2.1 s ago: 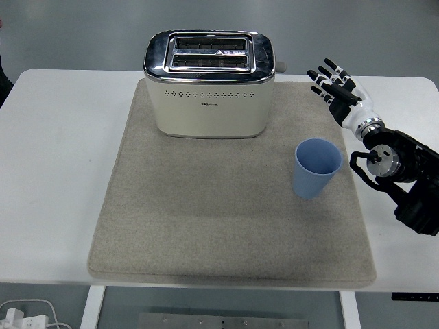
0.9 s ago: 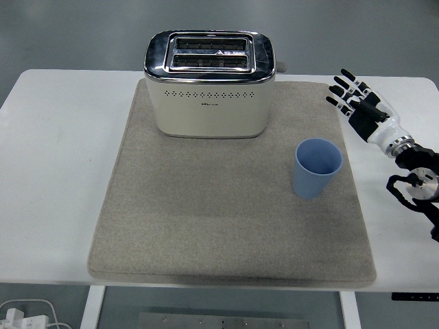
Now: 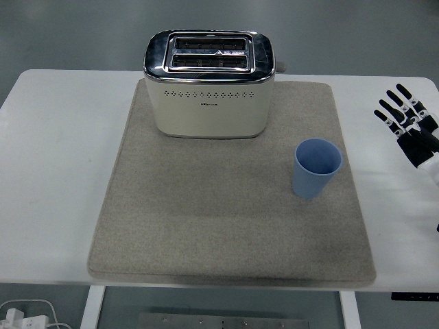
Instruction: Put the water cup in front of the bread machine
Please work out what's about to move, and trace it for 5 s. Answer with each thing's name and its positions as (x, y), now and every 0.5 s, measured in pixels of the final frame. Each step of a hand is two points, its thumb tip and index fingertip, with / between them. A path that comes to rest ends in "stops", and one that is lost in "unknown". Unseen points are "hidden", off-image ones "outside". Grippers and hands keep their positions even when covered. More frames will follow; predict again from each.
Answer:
black and white robot hand: (410, 131)/(398, 86) (384, 146)/(389, 117) (383, 150)/(389, 120) (377, 153)/(385, 124) (380, 155)/(387, 123) (391, 162)/(395, 129) (388, 170)/(389, 133) (372, 170)/(374, 131) (359, 173)/(362, 133) (343, 178)/(346, 137) (330, 183)/(333, 139)

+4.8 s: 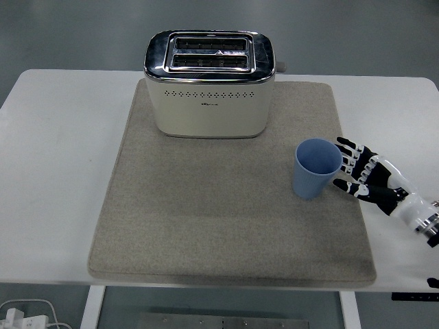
blue plastic cup: (316, 167) (316, 167) (315, 168) (310, 169) (305, 171) (305, 171) (303, 171) (291, 165) (252, 152) (224, 146) (206, 140)
black and white robot hand: (334, 181)/(338, 138) (323, 185)/(326, 140) (313, 184)/(319, 140) (303, 183)/(307, 138) (293, 185)/(299, 139) (290, 186)/(296, 142) (288, 184)/(294, 146) (276, 176)/(284, 142) (236, 165)/(246, 130) (207, 159)/(217, 123) (187, 153)/(197, 118)

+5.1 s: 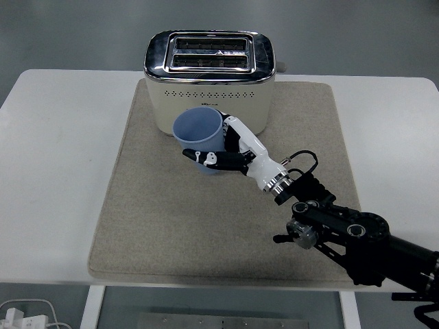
blue plastic cup: (202, 138) (207, 137) (211, 136) (211, 140) (213, 146) (213, 147) (215, 148) (214, 150) (212, 153) (217, 153) (221, 153)
black and white robot hand: (183, 151)/(193, 117) (189, 149)/(197, 114) (192, 147)/(201, 113) (193, 151)/(202, 116) (195, 152)/(205, 107) (195, 153)/(205, 106) (196, 156)/(206, 110) (195, 158)/(206, 112) (194, 163)/(204, 117) (200, 163)/(210, 118) (207, 165)/(217, 120)

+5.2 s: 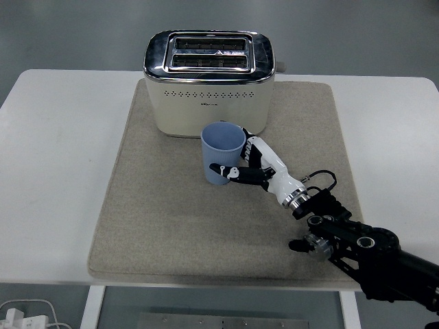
blue plastic cup: (222, 152) (222, 153) (224, 152) (226, 152) (229, 154) (233, 155) stops
black and white robot hand: (210, 166)/(219, 121) (215, 166)/(226, 121) (221, 164)/(232, 120) (230, 163)/(241, 120) (240, 163)/(251, 120) (264, 157)/(276, 117) (305, 139)/(319, 102) (331, 111)/(344, 79) (327, 103)/(322, 70) (314, 94)/(311, 63) (314, 81)/(311, 49)

